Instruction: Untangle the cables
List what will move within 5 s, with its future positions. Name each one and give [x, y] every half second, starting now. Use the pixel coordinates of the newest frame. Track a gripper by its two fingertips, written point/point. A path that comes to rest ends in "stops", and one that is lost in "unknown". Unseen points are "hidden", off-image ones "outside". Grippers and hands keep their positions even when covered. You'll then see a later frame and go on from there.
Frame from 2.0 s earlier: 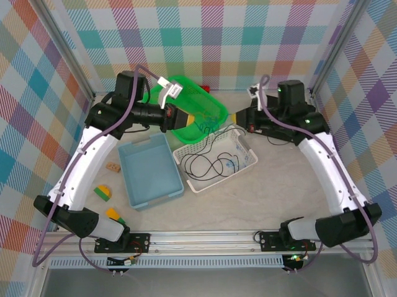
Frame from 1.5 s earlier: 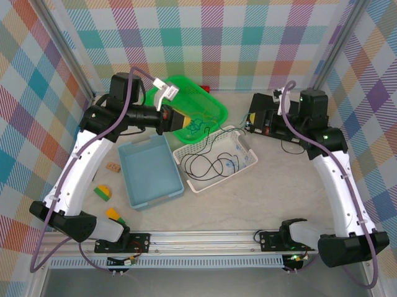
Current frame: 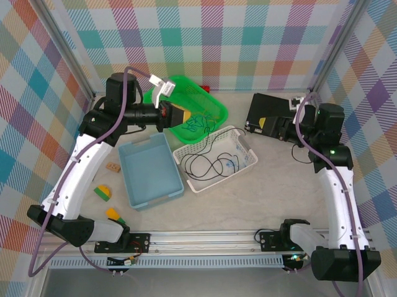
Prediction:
thin green cable: [195, 124] [201, 121] [202, 118] [200, 119] [199, 121] [206, 126] [208, 126] [198, 119] [182, 114] [165, 125] [153, 157]
thin green cable: [205, 123] [212, 118] [214, 113] [211, 114] [209, 118] [220, 140] [234, 142] [248, 130] [260, 130] [265, 132] [263, 132]
robot's left gripper: [189, 114]/[189, 114] [190, 109]/[190, 109] [191, 109]/[191, 109] [192, 109]/[192, 110] [191, 112]/[191, 112] [188, 110]/[188, 110] [178, 108]/[178, 108] [158, 102]/[159, 102] [141, 99]/[141, 99] [134, 115]/[135, 115] [132, 143]/[133, 143]
robot's right gripper: [261, 120]/[268, 120] [229, 146]/[233, 137] [202, 137]/[211, 129] [195, 133]/[202, 123] [194, 127]/[195, 124] [203, 130]/[204, 129] [228, 134]/[229, 133] [257, 133]/[258, 133] [269, 134]/[270, 134] [265, 132]/[266, 132] [263, 132]/[264, 132]

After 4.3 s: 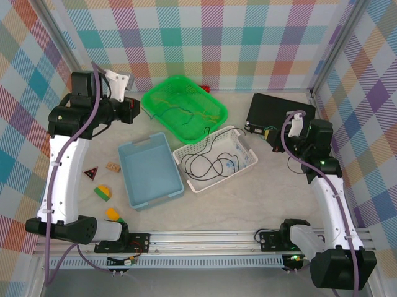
thin green cable: [171, 111] [156, 145] [150, 174] [157, 171] [162, 169] stops
thin green cable: [267, 132] [264, 132] [262, 132] [251, 126] [238, 122] [218, 120] [216, 113] [217, 113] [217, 114] stops
robot's left gripper: [138, 105]/[138, 105] [130, 132]/[130, 132] [132, 144]/[135, 145] [121, 129]/[143, 133] [167, 118]/[181, 118] [199, 114]/[206, 112] [210, 112]/[212, 110] [215, 118]/[215, 118] [214, 122]/[214, 122] stops
robot's right gripper: [267, 132]/[267, 132] [263, 132]/[264, 132] [262, 132]/[262, 132] [255, 129]/[255, 129] [238, 118]/[239, 117] [218, 115]/[219, 115] [216, 110]/[216, 110] [215, 109]/[218, 107] [230, 129]/[238, 118] [222, 130]/[225, 126] [220, 125]/[220, 125]

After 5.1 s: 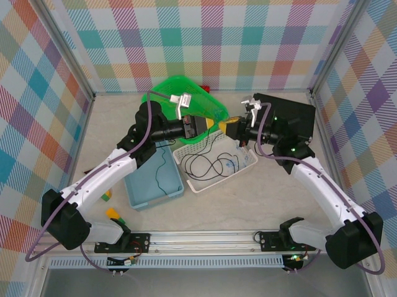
thin green cable: [217, 116] [226, 118] [227, 123] [223, 124] [220, 121] [219, 123] [219, 129] [219, 131] [219, 127] [213, 118] [187, 106]
robot's left gripper: [213, 123]/[213, 123] [214, 126]/[214, 126] [206, 127]/[206, 127] [198, 126]/[198, 126] [197, 127]/[197, 127] [197, 131]/[197, 131] [198, 134]/[198, 134] [198, 135]/[199, 135] [198, 120]/[199, 120] [185, 112]/[185, 112] [158, 110]/[158, 110]
robot's right gripper: [220, 125]/[220, 125] [238, 122]/[238, 122] [257, 121]/[257, 121] [244, 130]/[247, 129] [250, 126]/[259, 124] [248, 117]/[249, 124] [240, 122]/[240, 129] [239, 126]/[239, 126] [242, 133]/[242, 133] [254, 135]/[254, 135] [276, 141]/[276, 141]

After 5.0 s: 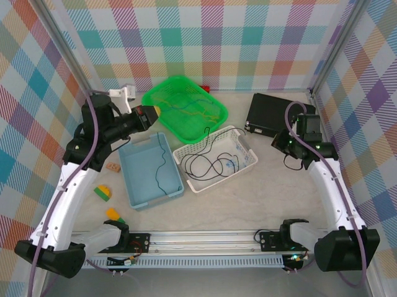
thin green cable: [162, 169] [162, 169] [162, 169] [162, 169] [162, 169] [162, 169] [162, 169] [163, 167] [164, 165] [166, 163] [167, 162]
thin green cable: [187, 106] [172, 127] [141, 160] [142, 173] [148, 171] [150, 170] [151, 170] [152, 169] [153, 167] [156, 164] [157, 163]
blue plastic bin: [151, 171] [151, 171] [151, 171] [151, 171] [151, 171] [151, 171] [151, 171] [151, 169] [153, 167] [154, 164] [156, 163]
robot's left gripper: [158, 110]/[159, 110] [144, 125]/[144, 125] [117, 158]/[118, 158] [127, 155]/[129, 155] [126, 128]/[143, 131] [112, 123]/[138, 123] [98, 148]/[120, 138] [109, 157]/[130, 149] [117, 147]/[137, 143] [122, 142]/[143, 139] [123, 142]/[144, 140]
robot's right gripper: [276, 141]/[276, 141] [261, 138]/[271, 143] [258, 135]/[268, 140] [257, 136]/[267, 141] [257, 133]/[268, 137] [258, 125]/[277, 127] [277, 129]/[299, 134] [269, 145]/[290, 149] [264, 143]/[284, 144] stops

